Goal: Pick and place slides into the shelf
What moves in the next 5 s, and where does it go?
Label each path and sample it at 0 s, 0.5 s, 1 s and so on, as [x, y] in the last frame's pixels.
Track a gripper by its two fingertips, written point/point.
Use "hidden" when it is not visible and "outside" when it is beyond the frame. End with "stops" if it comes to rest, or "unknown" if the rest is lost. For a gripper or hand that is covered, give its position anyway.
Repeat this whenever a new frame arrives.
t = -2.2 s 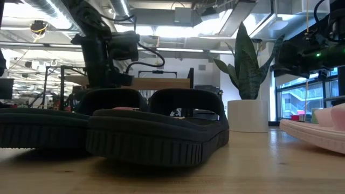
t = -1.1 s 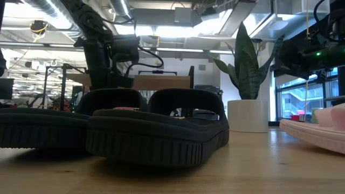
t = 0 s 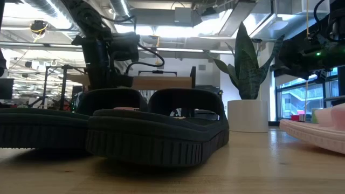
robot's left gripper: [112, 118]/[109, 122] [112, 117]/[110, 122] [110, 112]/[108, 119] [106, 110]/[103, 117] [110, 106]/[106, 114] [120, 110]/[114, 117] [115, 121]/[111, 125] [106, 126]/[114, 125] [114, 122]/[127, 119] [110, 111]/[123, 109] [97, 119]/[111, 120]

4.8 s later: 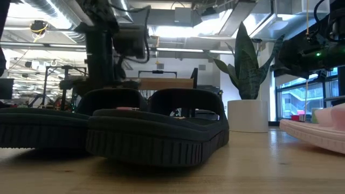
robot's left gripper: [98, 118]/[112, 118] [96, 119]/[109, 120] [95, 118]/[108, 120] [95, 118]/[108, 119] [95, 118]/[108, 118] [94, 118]/[107, 119] [92, 122]/[106, 123] [91, 122]/[105, 124] [87, 118]/[100, 120] stops

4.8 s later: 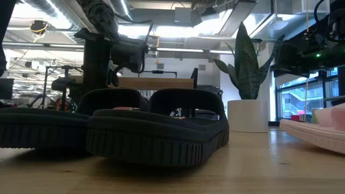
black slide sandal: [67, 123] [67, 123] [67, 123] [67, 123] [67, 123] [67, 123] [68, 122] [73, 121] [86, 121] [96, 106] [101, 71]
robot's left gripper: [87, 118]/[101, 120] [86, 108]/[98, 112] [105, 60]/[113, 63] [130, 46]/[134, 46] [131, 10]/outside [134, 24]/[130, 8] [135, 79]/[127, 82] [134, 95]/[130, 102] [126, 109]/[121, 120] [113, 107]/[112, 110] [112, 29]/[112, 29]

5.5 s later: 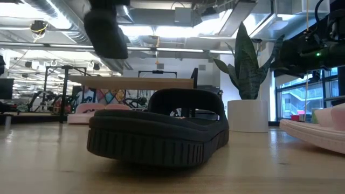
black slide sandal: [106, 36] [103, 46] [100, 64] [99, 65] [97, 66] [93, 66] [91, 67] stops
robot's left gripper: [115, 39]/[115, 39] [114, 49]/[114, 49] [113, 66]/[113, 66] [110, 67]/[110, 67] [109, 70]/[109, 70] [105, 68]/[105, 69] [102, 73]/[101, 74] [102, 73]/[101, 74] [103, 71]/[101, 75] [104, 66]/[102, 71] [100, 68]/[98, 73]

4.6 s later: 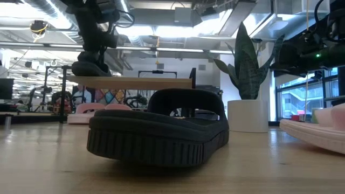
black slide sandal: [159, 130] [159, 130] [159, 130] [159, 130] [159, 130] [159, 130] [159, 130] [159, 130] [159, 129] [159, 125] [147, 66]
robot's left gripper: [103, 67]/[100, 72] [100, 67]/[98, 72] [98, 56]/[96, 59] [127, 18]/[127, 9] [139, 21]/[134, 11] [168, 35]/[158, 32] [196, 19]/[187, 5] [197, 42]/[193, 37] [195, 96]/[190, 112] [195, 101]/[193, 111] [182, 98]/[182, 98]

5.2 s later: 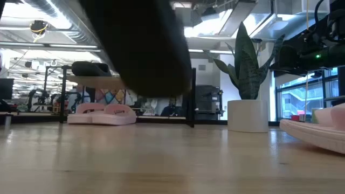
black slide sandal: [141, 38] [142, 4] [132, 47] [130, 54] [124, 65] [124, 65] [122, 65] [119, 68] [116, 67] stops
robot's left gripper: [161, 47]/[160, 47] outside [135, 43]/[135, 43] [135, 54]/[135, 54] [130, 67]/[130, 67] [131, 64]/[131, 64] [130, 65]/[130, 65] [128, 70]/[128, 70] [125, 66]/[125, 66] [125, 67]/[125, 67] [125, 69]/[124, 70]

